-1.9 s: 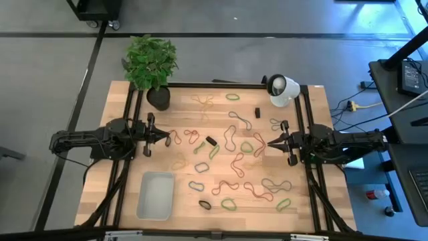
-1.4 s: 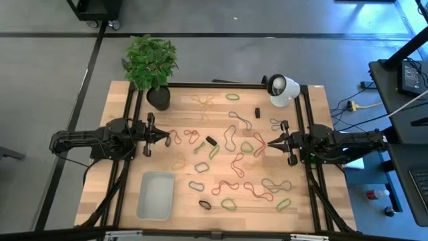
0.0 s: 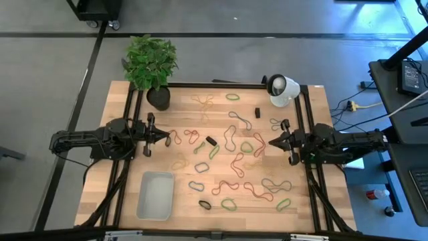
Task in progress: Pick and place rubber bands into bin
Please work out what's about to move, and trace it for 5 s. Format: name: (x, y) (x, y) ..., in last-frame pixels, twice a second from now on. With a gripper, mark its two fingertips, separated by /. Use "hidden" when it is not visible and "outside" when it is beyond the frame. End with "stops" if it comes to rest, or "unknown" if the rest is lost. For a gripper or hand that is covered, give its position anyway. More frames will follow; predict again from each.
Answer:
long blue rubber band: (240, 120) (240, 120) (240, 120) (241, 120) (243, 122) hidden (199, 181) (170, 195) (163, 198) stops
robot's right gripper: (269, 144)/(269, 143) (255, 118)/(255, 118) (247, 119)/(249, 117) (243, 124)/(247, 119) (246, 121)/(247, 121) (244, 129)/(244, 129) (205, 169)/(205, 169) (161, 194)/(161, 194) (159, 192)/(160, 191) (165, 191)/(167, 183) (188, 175)/(188, 174)

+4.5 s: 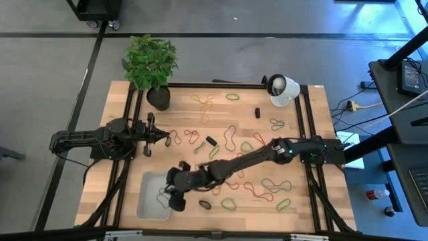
robot's left gripper: (170, 135)/(170, 135) (170, 135)/(170, 135) (170, 135)/(170, 135) (170, 135)/(170, 135) (170, 134)/(170, 134) (170, 133)/(170, 133) (171, 135)/(171, 135) (176, 133)/(176, 133) (167, 138)/(171, 140) (166, 145)/(169, 146) (175, 148)/(175, 148)
robot's right gripper: (165, 191)/(167, 183) (188, 175)/(188, 174) (206, 172)/(206, 172) (234, 153)/(234, 152) (239, 150)/(239, 150) (238, 146)/(239, 146) (243, 153)/(243, 153) (257, 149)/(257, 149) (260, 153)/(260, 153) stops

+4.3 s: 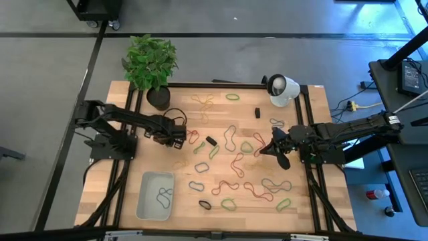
small black rubber band: (168, 141) hidden hidden hidden hidden hidden (166, 192) stops
robot's left gripper: (165, 141)/(169, 142) (172, 146)/(172, 146) (178, 164)/(178, 164) (162, 191)/(162, 191) (162, 194)/(163, 194) (158, 194)/(163, 196) (159, 173)/(160, 173) (172, 147)/(172, 147) (176, 140)/(176, 140) (173, 141)/(173, 141) (173, 147)/(173, 147)
robot's right gripper: (260, 153)/(260, 153) (260, 153)/(260, 153) (260, 154)/(260, 153) (260, 154)/(260, 153) (260, 154)/(260, 153) (260, 154)/(260, 153) (258, 147)/(258, 147) (249, 144)/(249, 144) (264, 158)/(265, 158) (260, 166)/(263, 162) (262, 165)/(262, 165)

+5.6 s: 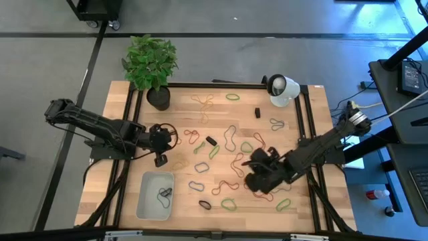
robot's left gripper: (172, 149)/(172, 149) (171, 148)/(171, 148) (168, 148)/(168, 148) (167, 148)/(167, 148) (167, 149)/(167, 149) (169, 149)/(169, 153) (176, 138)/(178, 144) (171, 133)/(174, 136) (170, 135)/(171, 135) (173, 135)/(173, 135) (181, 145)/(181, 145)
robot's right gripper: (248, 166)/(248, 166) (185, 175)/(185, 175) (161, 178)/(161, 178) (162, 184)/(164, 180) (170, 179)/(171, 177) (208, 187)/(208, 187) (240, 180)/(240, 180) (256, 171)/(256, 170) (255, 168)/(255, 167) (256, 162)/(256, 162) (256, 160)/(256, 160)

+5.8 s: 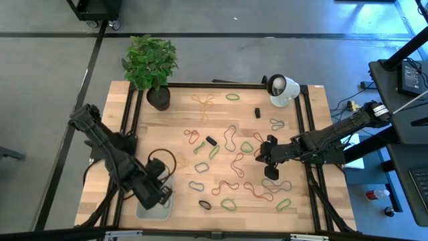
robot's left gripper: (159, 188)/(159, 188) (159, 193)/(159, 193) (159, 191)/(159, 192) (153, 188)/(156, 192) (153, 185)/(157, 189) (168, 167)/(168, 167) (190, 160)/(190, 160) (192, 159)/(192, 159) (193, 155)/(193, 155) (189, 166)/(189, 166) (180, 160)/(180, 160)
robot's right gripper: (256, 161)/(256, 160) (254, 159)/(254, 159) (253, 159)/(253, 159) (253, 159)/(253, 159) (253, 159)/(253, 159) (252, 159)/(252, 159) (252, 159)/(252, 159) (252, 159)/(252, 159) (252, 160)/(252, 159) (249, 160)/(249, 159) (237, 145)/(237, 145)

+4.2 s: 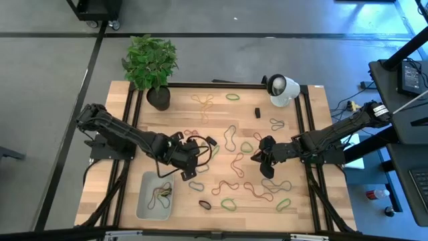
thick black rubber band: (257, 112) (257, 112) (257, 112) hidden hidden hidden hidden hidden (189, 155) (173, 172) (164, 182)
robot's left gripper: (193, 157)/(193, 157) (186, 166)/(186, 166) (176, 157)/(176, 157) (176, 155)/(176, 155) (177, 148)/(177, 148) (178, 146)/(178, 146) (178, 147)/(178, 147) (173, 152)/(173, 152) (168, 150)/(168, 150) stops
robot's right gripper: (251, 160)/(251, 159) (245, 155)/(245, 154) (235, 138)/(235, 137) (237, 123)/(240, 122) (250, 114)/(257, 112) (256, 116)/(263, 113) (256, 118)/(257, 117) (231, 126)/(231, 125) (194, 158)/(195, 158) (168, 184)/(168, 183) (167, 188)/(168, 180)

